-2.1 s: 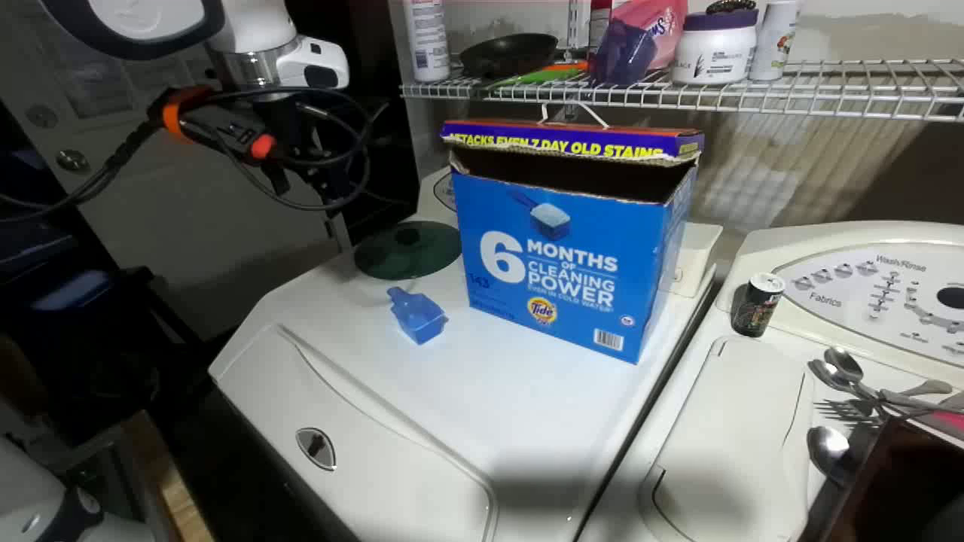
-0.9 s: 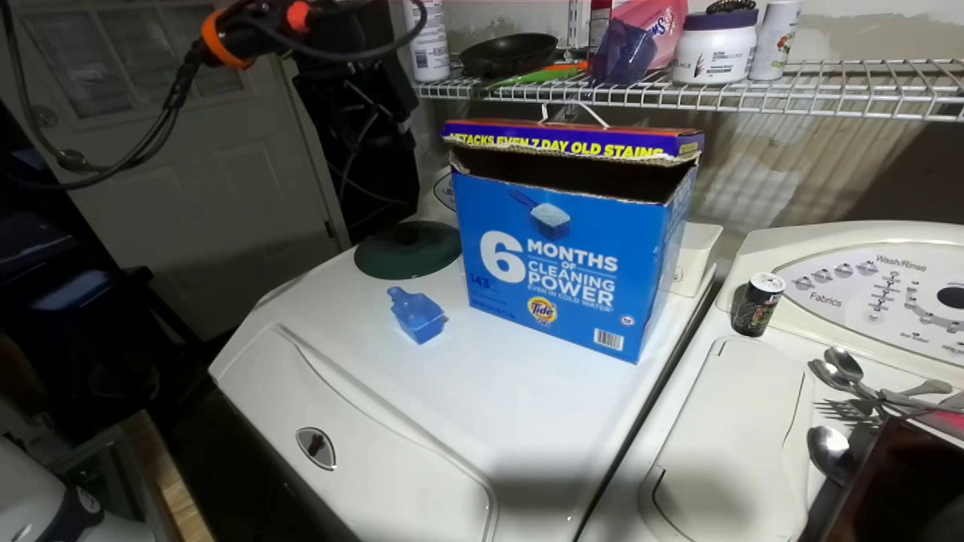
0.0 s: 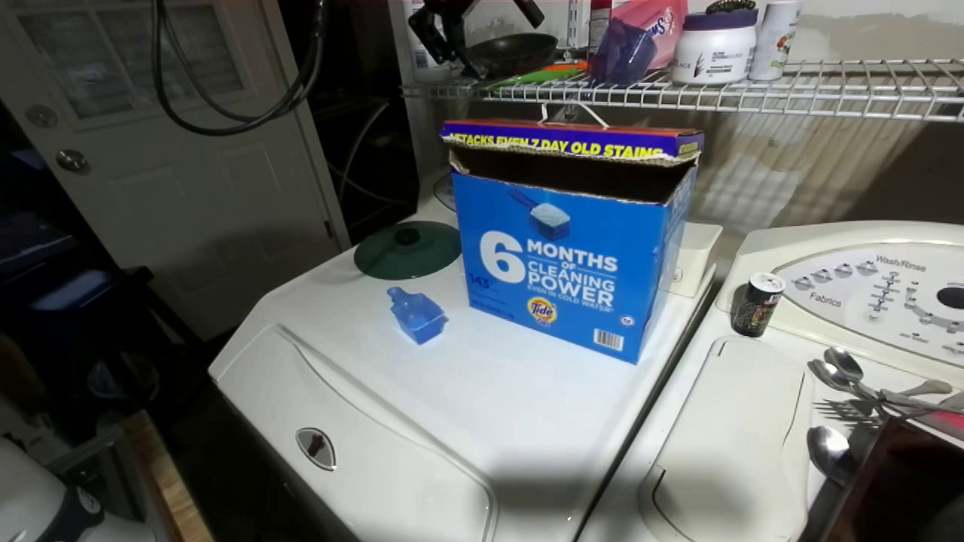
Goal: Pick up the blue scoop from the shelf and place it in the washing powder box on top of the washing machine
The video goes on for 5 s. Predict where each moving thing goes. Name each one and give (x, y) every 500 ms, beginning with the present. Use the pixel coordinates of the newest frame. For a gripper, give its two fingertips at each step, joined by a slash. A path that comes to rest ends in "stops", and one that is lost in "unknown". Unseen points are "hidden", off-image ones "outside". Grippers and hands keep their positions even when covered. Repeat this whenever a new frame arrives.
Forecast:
gripper: (538, 24)/(488, 74) (547, 14)/(496, 65) outside/(559, 45) outside/(591, 26) outside/(591, 26) outside/(590, 14) outside/(595, 20) outside/(596, 29) (633, 2)/(598, 37) (631, 15)/(607, 39) (628, 21)/(612, 37)

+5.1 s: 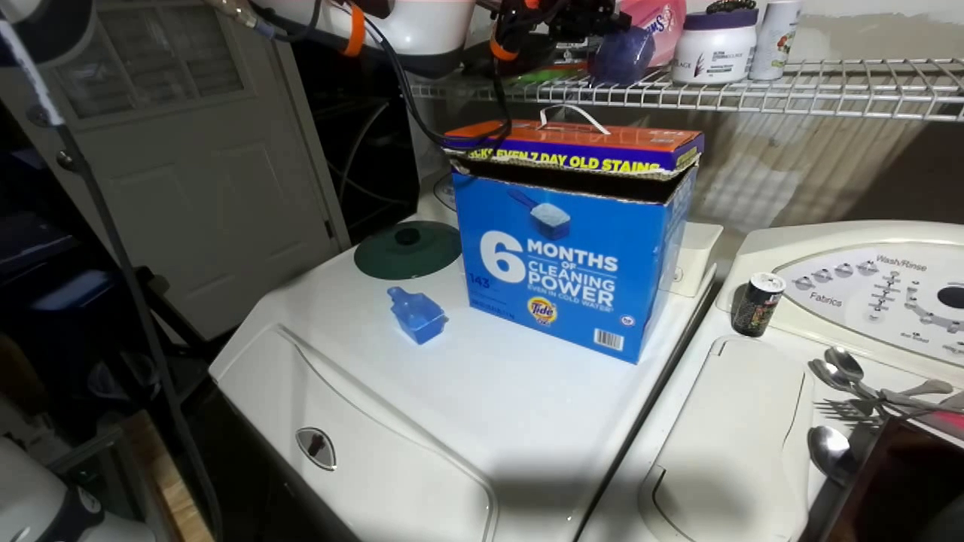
large translucent blue scoop: (621, 54) (620, 51) (622, 50) (635, 27) hidden hidden hidden hidden hidden (505, 2) (471, 21)
gripper: (626, 24)/(615, 35) (624, 24)/(623, 25) (628, 22)/(627, 23) outside outside outside outside outside outside outside outside

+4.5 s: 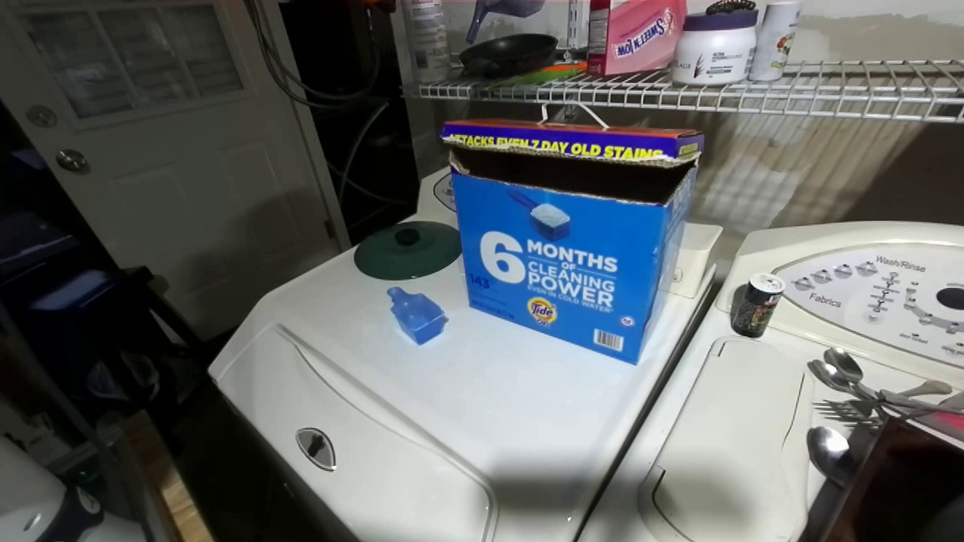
large translucent blue scoop: (505, 2) (468, 22) (432, 43) (394, 69) (386, 102) (390, 140) (405, 167) (421, 178) (447, 166) (470, 157) (479, 156)
gripper: outside outside (439, 14)/(440, 15) (395, 29)/(397, 30) (390, 66)/(391, 67) (397, 106)/(398, 107) (415, 142)/(416, 142) (431, 148)/(432, 149) (460, 131)/(460, 132) (484, 126)/(484, 126) (489, 131)/(489, 131)

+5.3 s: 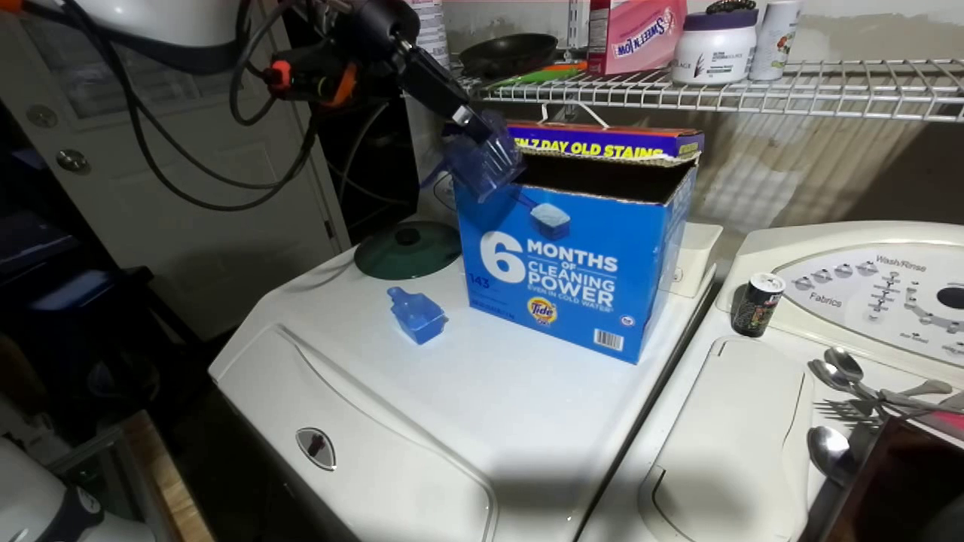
large translucent blue scoop: (479, 157) (493, 147) (514, 126) (536, 99) (556, 100) (568, 123) (578, 139) (523, 273) (469, 362) (459, 369) (459, 369)
washing powder box lid: (574, 140) (575, 134) (578, 119) (585, 89) (592, 80) (582, 91) (584, 87) (589, 80) (589, 78) (583, 87) (575, 112)
gripper: (488, 134)/(488, 133) (503, 116)/(504, 116) (522, 89)/(522, 89) (541, 65)/(541, 64) (555, 78)/(555, 77) (566, 105)/(567, 104) (573, 112)/(574, 108) (565, 113)/(569, 95) (552, 117)/(559, 90) (497, 135)/(510, 113) (448, 140)/(459, 123)

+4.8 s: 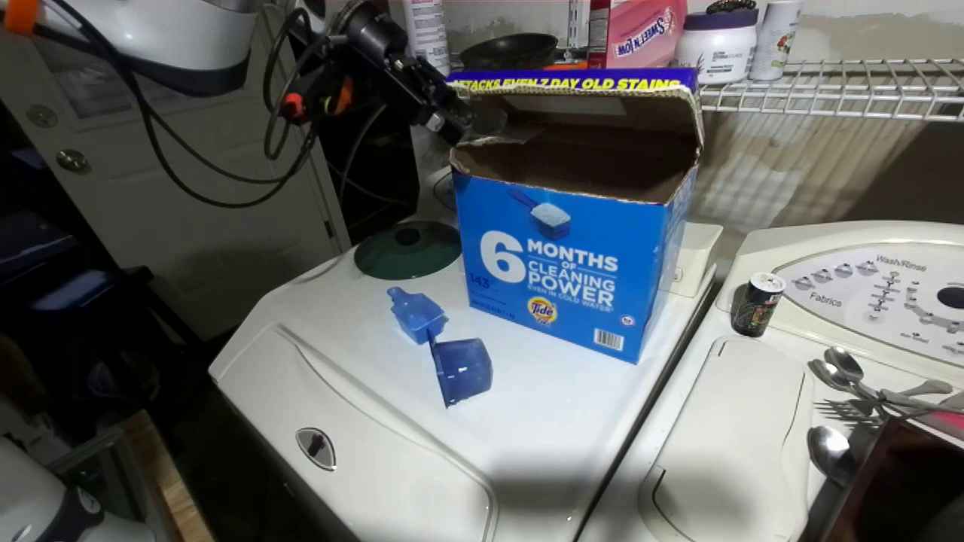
washing powder box lid: (575, 104) (574, 125) (574, 136) stops
gripper: (463, 136)/(475, 119) (438, 151)/(450, 133) (419, 187)/(436, 161) (355, 259)/(392, 235) (349, 299)/(392, 274) (391, 312)/(429, 279) (422, 332)/(453, 293) (432, 338)/(459, 298) (427, 337)/(454, 298) (412, 345)/(442, 307) (401, 364)/(433, 327)

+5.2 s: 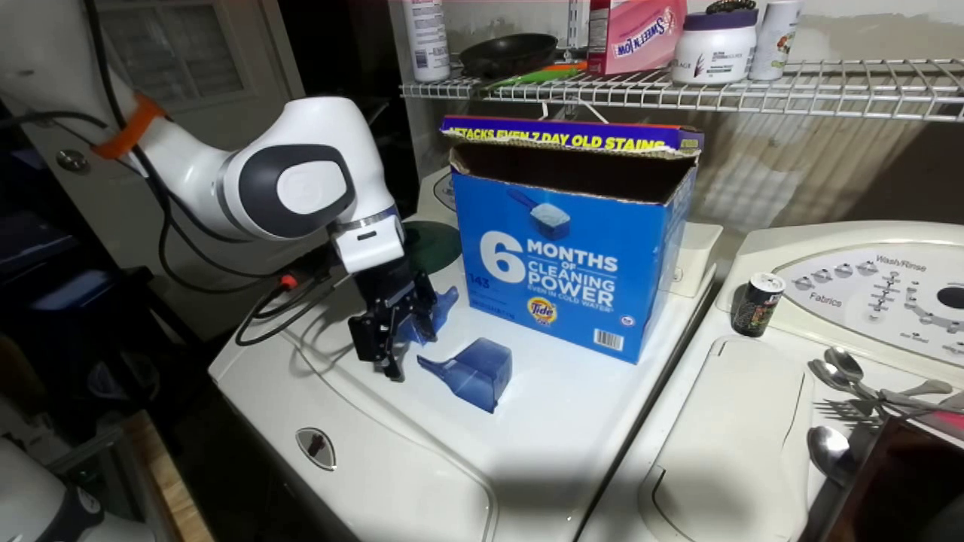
large translucent blue scoop: (473, 373) (473, 373) (473, 373) (473, 373) (473, 372) (450, 319) (485, 239) (530, 175) (553, 186) (569, 172) (581, 136)
washing powder box lid: (574, 137) (574, 137) (574, 137) (574, 137) (574, 137) (574, 137) (574, 137) (574, 137) (574, 136) (576, 124) (581, 97)
gripper: (396, 371)/(429, 334) (399, 378)/(432, 343) (410, 379)/(438, 347) (422, 379)/(433, 366) (428, 374)/(432, 370) (399, 341)/(405, 339) (438, 237)/(443, 236) (481, 211)/(484, 211) (506, 221)/(508, 220) (521, 210)/(523, 208) (537, 170)/(537, 168)

